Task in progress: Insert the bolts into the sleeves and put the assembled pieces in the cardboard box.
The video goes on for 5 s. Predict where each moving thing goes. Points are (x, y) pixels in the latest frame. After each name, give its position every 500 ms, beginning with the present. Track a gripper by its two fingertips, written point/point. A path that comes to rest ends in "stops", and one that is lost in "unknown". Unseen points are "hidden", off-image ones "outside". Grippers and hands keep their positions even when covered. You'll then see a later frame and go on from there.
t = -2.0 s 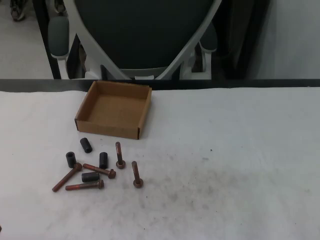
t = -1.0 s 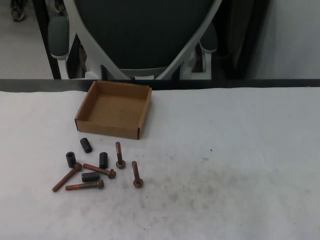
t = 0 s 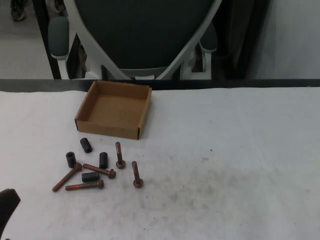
rusty flange bolt: (137, 175) (137, 175) (136, 175) (132, 178) (126, 184) (119, 190) stops
left gripper: (14, 191)/(19, 200) (18, 195)/(24, 204) (25, 183)/(30, 194) (37, 176)/(41, 189) (50, 179)/(54, 193) (62, 182)/(67, 197) (62, 188)/(69, 205) (62, 194)/(70, 212) (59, 201)/(70, 212) (55, 204)/(65, 211) (51, 208)/(60, 216)
right gripper: outside (309, 231)/(313, 221) (304, 229)/(307, 218) (295, 223)/(296, 211) (286, 215)/(284, 203) (277, 208)/(271, 196) (277, 208)/(271, 196) (277, 208)/(271, 196) (279, 206)/(274, 194) (280, 205)/(274, 193) (260, 205)/(254, 193)

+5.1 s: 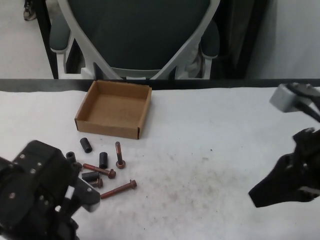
black cylindrical sleeve: hidden hidden (30, 171) (0, 191) hidden hidden hidden hidden hidden hidden hidden
left gripper: (50, 209)/(58, 217) (51, 190)/(56, 201) (40, 175)/(45, 186) (10, 198)/(16, 209) (0, 205)/(5, 217) outside outside outside outside outside outside
right gripper: (256, 205)/(250, 194) (220, 211)/(220, 199) (179, 189)/(192, 177) (140, 165)/(154, 158) (138, 191)/(138, 173) (133, 193)/(125, 176) (127, 196)/(113, 179) (123, 197)/(107, 182) (130, 199)/(114, 186) (134, 198)/(119, 186) (122, 195)/(110, 185)

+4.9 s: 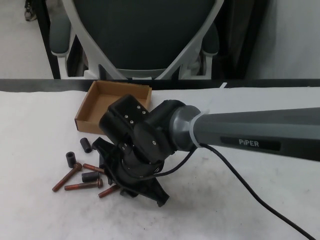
rusty flange bolt: (117, 187) (117, 190) (120, 191) (122, 191) (120, 188) (118, 186) (118, 186) (119, 187) (123, 192) (129, 198) (134, 200)
right gripper: (122, 194)/(110, 184) (122, 199)/(110, 189) (123, 198)/(115, 190) (124, 197)/(118, 190) (131, 196)/(119, 185) (134, 194)/(118, 181) (126, 188)/(112, 178) (128, 191)/(117, 183) (131, 197)/(120, 189) (136, 205)/(125, 197) (145, 203)/(134, 194)

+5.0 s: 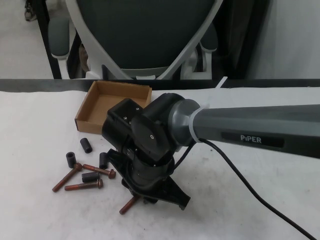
rusty flange bolt: (134, 200) (137, 201) (137, 202) (139, 203) (143, 202) (158, 187) (169, 163) (181, 140) (165, 147) (154, 146) (150, 149)
black cylindrical sleeve: hidden hidden hidden hidden hidden (0, 209) (40, 219) (80, 230) (102, 216) (126, 214) (141, 197)
left gripper: outside outside outside outside outside (5, 215)/(13, 225) (44, 222)/(51, 232) (83, 229)/(90, 239) (105, 216)/(111, 229) (129, 214)/(135, 228) (143, 197)/(150, 211)
right gripper: (145, 203)/(134, 194) (147, 203)/(137, 196) (144, 206)/(135, 199) (143, 208)/(136, 201) (146, 205)/(139, 200) (162, 189)/(154, 188) (167, 172)/(162, 163) (172, 154)/(171, 139) (157, 155)/(155, 145) (146, 154)/(144, 144) (142, 158)/(140, 148)

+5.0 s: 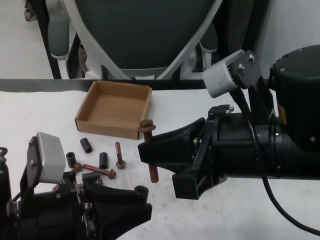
rusty flange bolt: (150, 149) (150, 149) (150, 149) (150, 149) (147, 149) (139, 149) (139, 149) (138, 151) (135, 154) stops
black cylindrical sleeve: (141, 197) (143, 202) (146, 199) (147, 198) (147, 196) (146, 190) (140, 192) (138, 184) (140, 186) (141, 200) (143, 199)
left gripper: (143, 197)/(150, 211) (146, 202)/(153, 217) (149, 199)/(155, 212) (150, 199)/(156, 212) (150, 197)/(156, 210) (149, 191)/(155, 205) (143, 192)/(149, 205) (142, 184)/(148, 196) (144, 186)/(150, 199) (145, 199)/(150, 213) (146, 199)/(151, 213)
right gripper: (142, 158)/(140, 148) (142, 158)/(140, 148) (142, 158)/(140, 148) (142, 158)/(140, 148) (139, 158)/(137, 147) (131, 155)/(129, 145) (130, 157)/(129, 146) (129, 159)/(127, 148) (126, 161)/(125, 150) stops

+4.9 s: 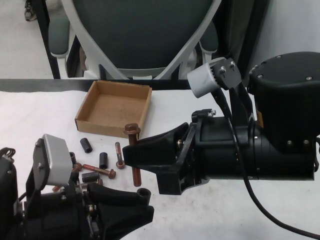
rusty flange bolt: (134, 154) (136, 157) (136, 158) (136, 156) (136, 158) (137, 156) (137, 155) (137, 154) (137, 154) (135, 148) (135, 146)
black cylindrical sleeve: (143, 199) (142, 198) (140, 189) (140, 182) (141, 187) (141, 197) (141, 192) (142, 189) (143, 187) (141, 170) (141, 165)
left gripper: (146, 199)/(151, 213) (146, 197)/(151, 211) (144, 189)/(149, 201) (143, 182)/(149, 195) (144, 187)/(149, 200) (144, 196)/(149, 210) (145, 192)/(151, 205) (146, 189)/(152, 201) (147, 188)/(153, 200) (146, 172)/(153, 182) (147, 168)/(154, 177)
right gripper: (126, 161)/(125, 150) (128, 165)/(126, 154) (128, 166)/(126, 155) (127, 165)/(125, 153) (127, 166)/(125, 155) (128, 165)/(126, 153) (128, 163)/(126, 152) (128, 162)/(126, 151) (129, 163)/(127, 151) (127, 157)/(124, 145) (126, 155)/(124, 143)

